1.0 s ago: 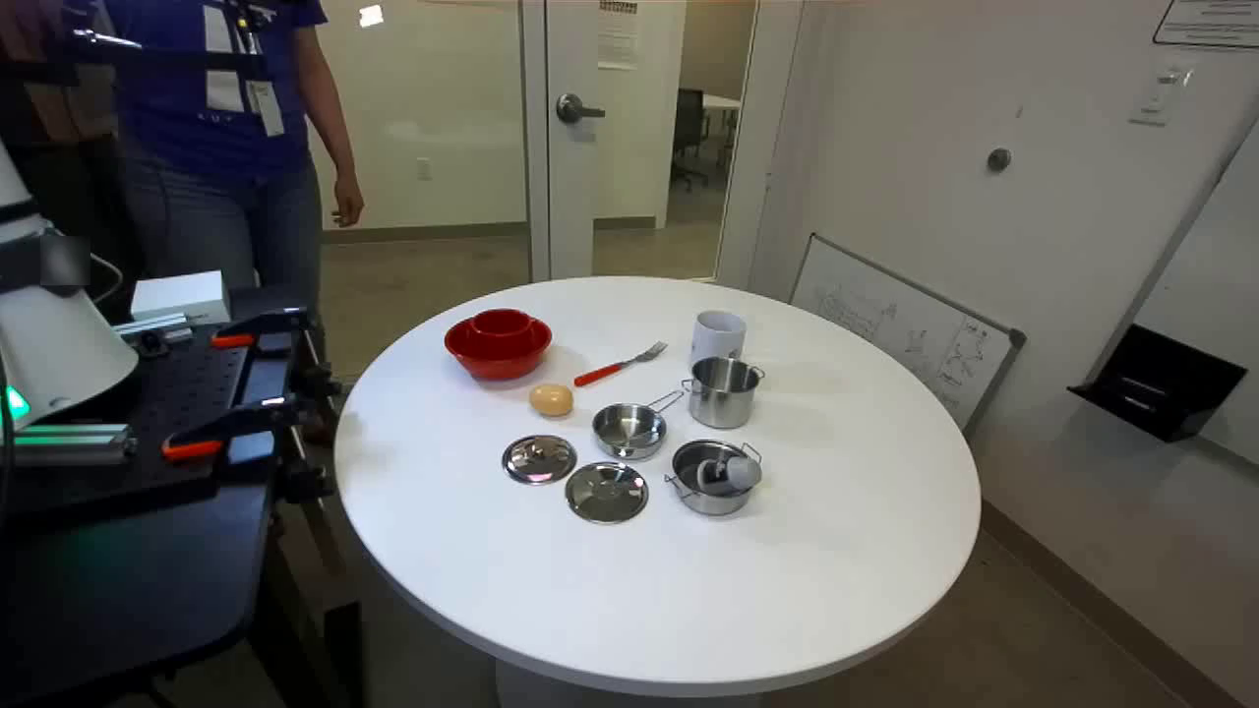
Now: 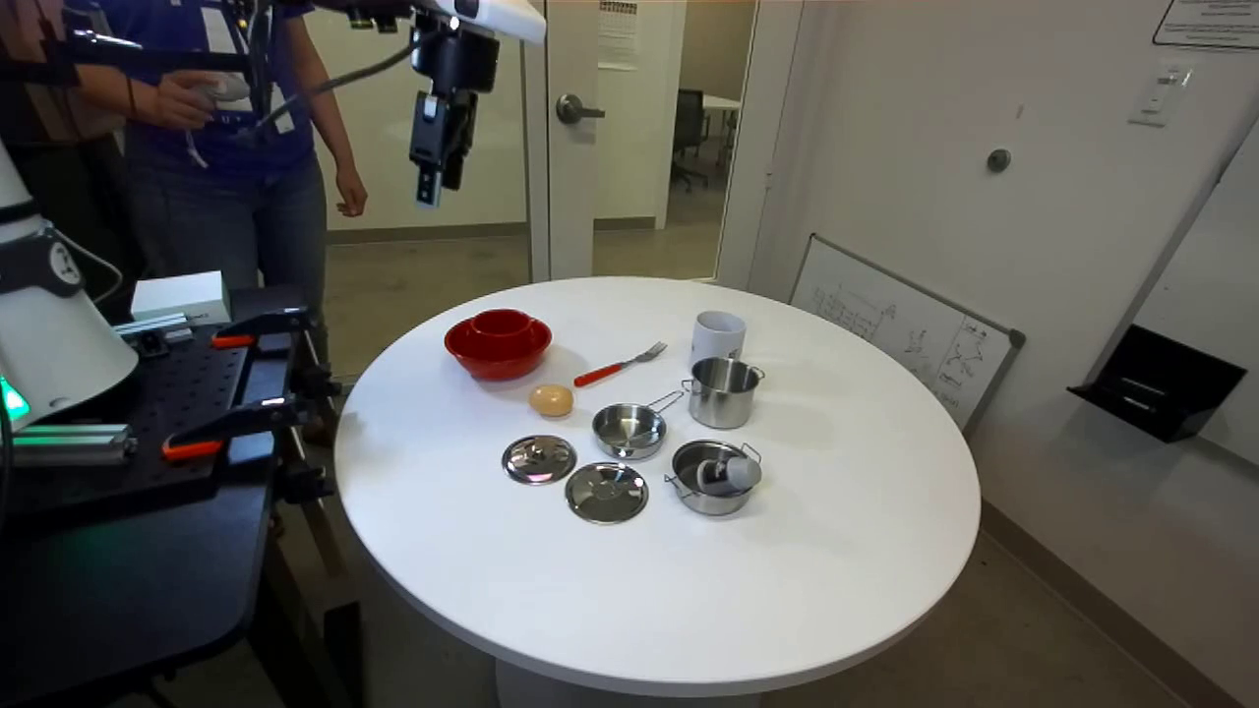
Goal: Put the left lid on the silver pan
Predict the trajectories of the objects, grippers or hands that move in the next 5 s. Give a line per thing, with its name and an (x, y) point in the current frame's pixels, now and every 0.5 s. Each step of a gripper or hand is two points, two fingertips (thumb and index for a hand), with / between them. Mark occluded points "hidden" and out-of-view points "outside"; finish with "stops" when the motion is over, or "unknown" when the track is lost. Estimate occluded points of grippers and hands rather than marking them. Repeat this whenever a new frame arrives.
small silver lid: (539, 458) (539, 458) (539, 458) (539, 458) (539, 458) (539, 458) (539, 458) (539, 459) (539, 461) (542, 455) (551, 433)
human hand on the left: (218, 79)/(214, 104) (199, 83)/(204, 100) outside outside outside (144, 65)/(151, 77) (144, 68)/(151, 80) (136, 51)/(144, 64) (125, 26)/(133, 41) (130, 9)/(137, 24) (164, 5)/(172, 19)
gripper: (431, 207)/(452, 191) (447, 305)/(487, 294) (455, 334)/(497, 325) (478, 361)/(518, 344) (489, 411)/(530, 385) (497, 433)/(535, 404) (509, 452)/(545, 421) (522, 463)/(543, 445) (531, 459)/(539, 451) (534, 456)/(542, 449) (547, 429)/(554, 423)

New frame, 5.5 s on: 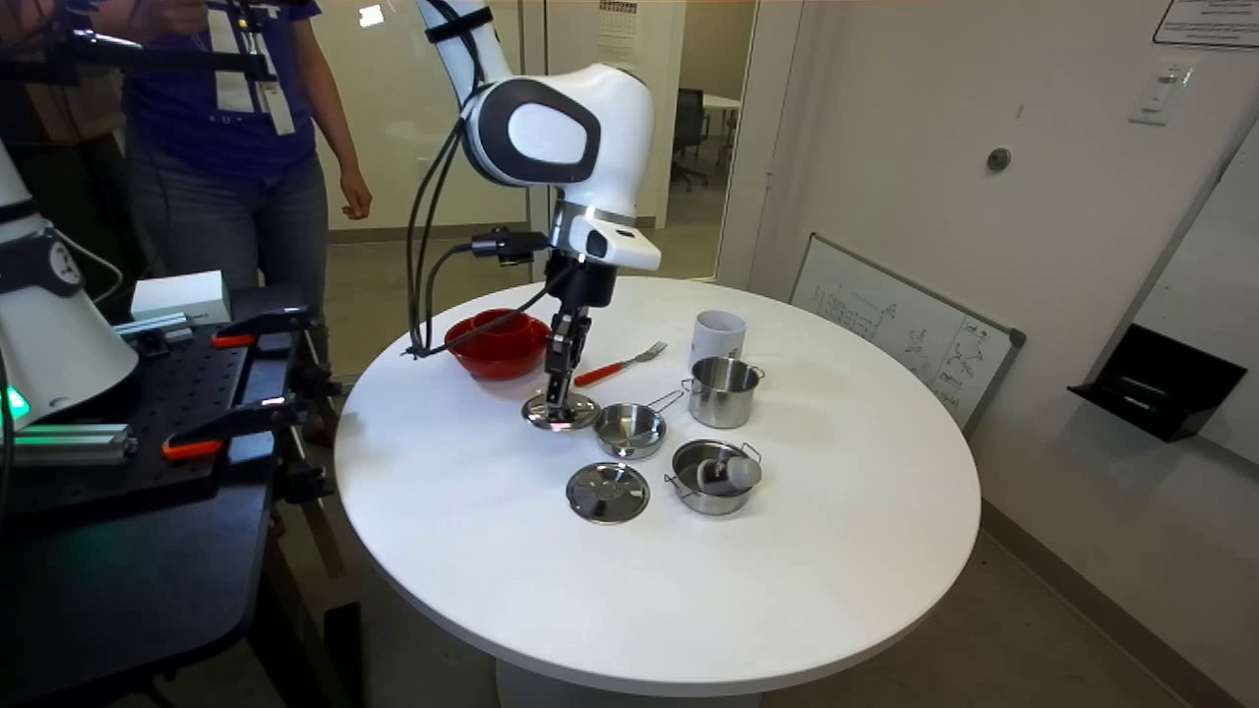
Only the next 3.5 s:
small silver lid: (561, 409) (592, 408) (616, 419) (621, 420) stops
human hand on the left: (201, 2)/(208, 14) (239, 4)/(249, 24) (248, 8)/(258, 28) (246, 9)/(257, 30) (245, 9)/(256, 32) (244, 10)/(256, 33) outside outside
gripper: (555, 407)/(558, 401) (589, 404)/(588, 399) (613, 417)/(611, 412) (626, 416)/(623, 411) (629, 418)/(626, 413) (631, 419)/(625, 410) (640, 415)/(625, 395) (654, 383)/(639, 369)

